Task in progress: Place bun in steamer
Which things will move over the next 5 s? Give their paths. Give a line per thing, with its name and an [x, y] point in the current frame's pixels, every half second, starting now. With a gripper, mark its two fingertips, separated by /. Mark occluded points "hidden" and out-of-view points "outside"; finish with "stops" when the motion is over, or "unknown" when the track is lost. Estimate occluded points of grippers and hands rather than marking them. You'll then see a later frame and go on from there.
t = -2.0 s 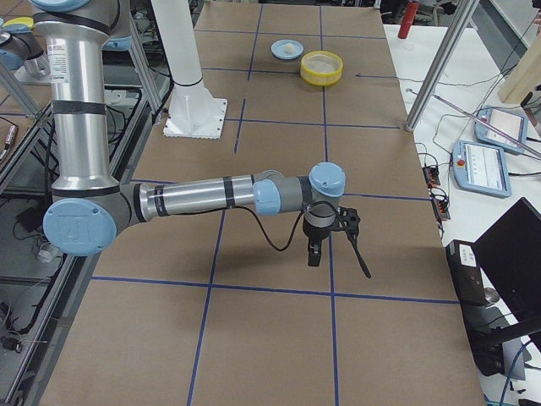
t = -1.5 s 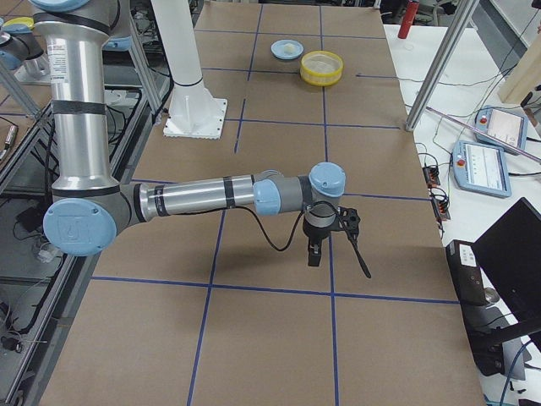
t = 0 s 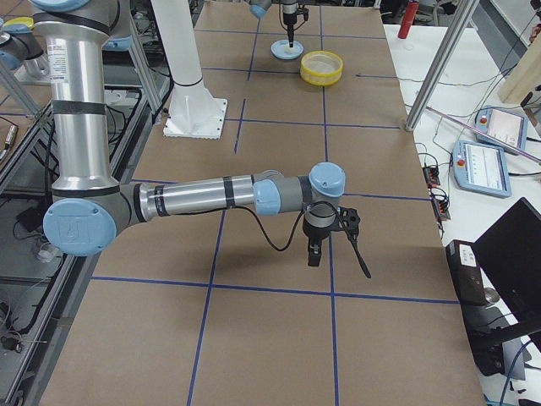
white bun: [288, 48] [288, 48] [288, 48] [288, 48] [288, 48] [289, 44] [289, 39] [290, 35] [307, 33] [322, 33] [321, 51]
left gripper: [291, 47]/[291, 41] [290, 49]/[290, 43] [288, 51]/[289, 45] [287, 52]/[288, 47] [287, 52]/[288, 47] [288, 47]/[289, 43] [289, 42]/[289, 38] [289, 37]/[290, 33] [306, 35]/[307, 31] [322, 36]/[322, 31] [321, 54]/[321, 50]

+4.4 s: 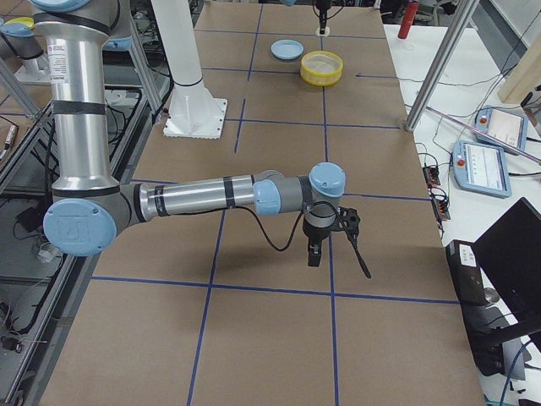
white bun: [322, 31] [321, 50] [320, 61] stops
left gripper: [322, 34]/[322, 30] [321, 52]/[321, 48] [321, 61]/[321, 57] [323, 56]/[323, 51] [324, 50]/[324, 44] outside outside outside outside outside outside

